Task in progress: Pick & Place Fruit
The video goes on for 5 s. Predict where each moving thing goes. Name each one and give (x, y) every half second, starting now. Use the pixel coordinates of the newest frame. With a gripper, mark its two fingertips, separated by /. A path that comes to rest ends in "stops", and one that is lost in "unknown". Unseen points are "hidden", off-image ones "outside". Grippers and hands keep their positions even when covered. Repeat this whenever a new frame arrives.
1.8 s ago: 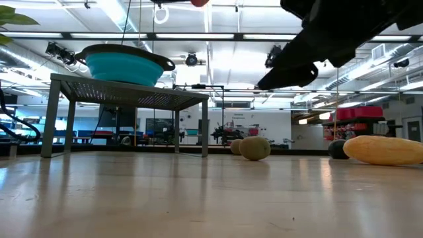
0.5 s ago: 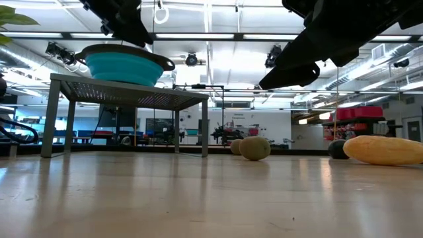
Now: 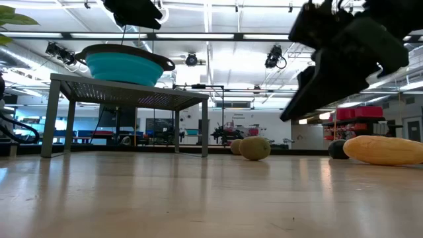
brown kiwi: (254, 148) (254, 148) (254, 148) (254, 148) (251, 148) (250, 146) (237, 115) (219, 68) (208, 35) (205, 19) (204, 18)
robot's left gripper: (160, 29)/(161, 20) (177, 28)/(175, 16) outside outside outside outside outside outside/(160, 4) (203, 2)/(185, 29) (216, 3)/(206, 34) (217, 5)/(209, 29)
robot's right gripper: (289, 119)/(282, 120) (271, 114)/(281, 110) (248, 119)/(260, 119) (243, 144)/(254, 139) (241, 146)/(252, 142) (240, 154)/(251, 149) (229, 137)/(236, 138) (212, 59)/(211, 81) (197, 25)/(196, 53) (195, 3)/(192, 36) (195, 3)/(192, 36)

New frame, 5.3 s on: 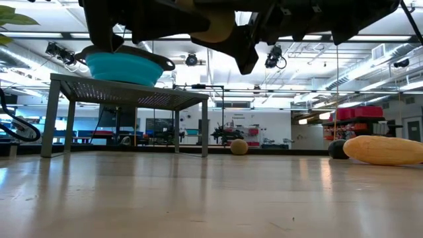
brown kiwi: (205, 19) (201, 23) (193, 20) (182, 4) (148, 10) (135, 43) hidden hidden hidden hidden hidden
robot's left gripper: (217, 7)/(209, 27) (215, 10)/(206, 30) (201, 5)/(195, 22) outside (145, 12)/(152, 9) (136, 37)/(147, 35) (149, 34)/(158, 21) (174, 27)/(179, 4) (186, 55)/(190, 43) (190, 52)/(194, 36) (190, 52)/(194, 36)
robot's right gripper: (195, 5)/(192, 38) (196, 8)/(192, 40) (206, 9)/(201, 44) (256, 69)/(250, 85) (253, 75)/(250, 88) (250, 73)/(249, 86) (258, 87)/(257, 96) (326, 132)/(323, 129) (378, 127)/(376, 119) (400, 152)/(397, 140) (393, 168)/(391, 157)

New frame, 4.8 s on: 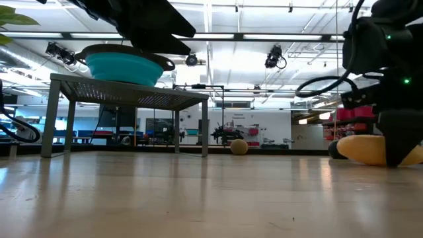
long yellow-orange fruit: (381, 150) (375, 147) (302, 85) (252, 54) (203, 34) (180, 23) (177, 18) (172, 13) (158, 9) (143, 11) (130, 29)
robot's left gripper: (190, 52)/(194, 36) (191, 51)/(194, 36) (194, 15)/(180, 11) outside outside outside outside outside/(163, 3) outside (142, 6)/(147, 6) (131, 30)/(140, 30)
robot's right gripper: (393, 167)/(391, 156) (385, 163)/(382, 155) (306, 96)/(297, 112) (255, 57)/(247, 83) (197, 36)/(193, 65) (169, 19)/(168, 46) (169, 14)/(167, 42) (171, 15)/(167, 42) (194, 37)/(186, 62) (199, 34)/(192, 58) (202, 50)/(199, 73)

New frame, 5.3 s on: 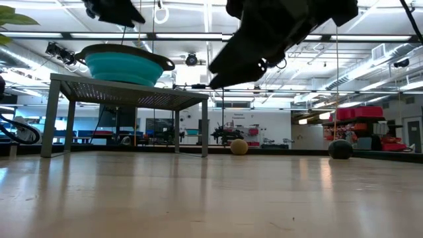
red fruit with stem: hidden hidden hidden hidden hidden hidden hidden (274, 76) (195, 37) (177, 15) (172, 6)
robot's left gripper: (134, 26)/(144, 24) (159, 10)/outside (183, 13)/outside (187, 25)/(186, 3) (187, 26)/(186, 3) (187, 26)/(185, 3) (188, 23)/(185, 1) outside outside/(170, 21) outside/(172, 30) outside/(175, 30)
robot's right gripper: (210, 71)/(211, 86) (332, 66)/(303, 86) outside outside outside outside outside (261, 85)/(261, 85) (182, 25)/(185, 38) outside/(170, 12) outside/(167, 15)

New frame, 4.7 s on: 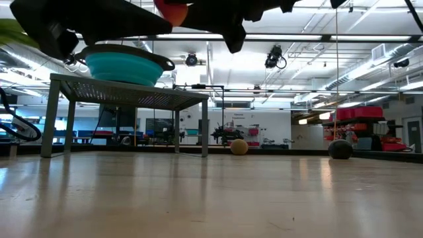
red fruit with stem: (172, 9) (172, 5) (172, 7) (168, 12) hidden hidden (139, 23) hidden hidden hidden hidden
robot's left gripper: outside/(173, 29) outside/(176, 25) (186, 1)/(179, 19) (185, 2)/(177, 14) (178, 7)/(168, 12) outside (146, 20)/(149, 19) (137, 43)/(145, 41) (155, 21)/(158, 7) (186, 12)/outside (202, 22)/(204, 1)
robot's right gripper: (165, 1)/(169, 18) outside/(167, 15) outside/(168, 16) outside/(170, 26) (227, 14)/(221, 40) (240, 31)/(232, 54) (213, 29)/(215, 46) (230, 52)/(236, 56) (353, 57)/(332, 72) outside outside

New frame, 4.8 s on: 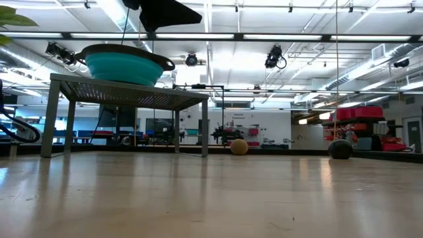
orange-red fruit with stem: hidden hidden hidden hidden (418, 95) (268, 34) (214, 9) (203, 9) (198, 5) (196, 5) (192, 4)
robot's left gripper: (201, 19)/outside (202, 22)/(205, 0) (208, 7)/outside (209, 6)/outside outside outside outside/(193, 5) outside/(201, 19) outside/(204, 14) outside/(206, 8) outside/(199, 1)
robot's right gripper: outside outside outside outside outside/(414, 106) (250, 28)/(245, 47) (210, 6)/(208, 24) outside/(194, 16) (193, 0)/(193, 19) (193, 4)/(193, 21) outside/(192, 22)

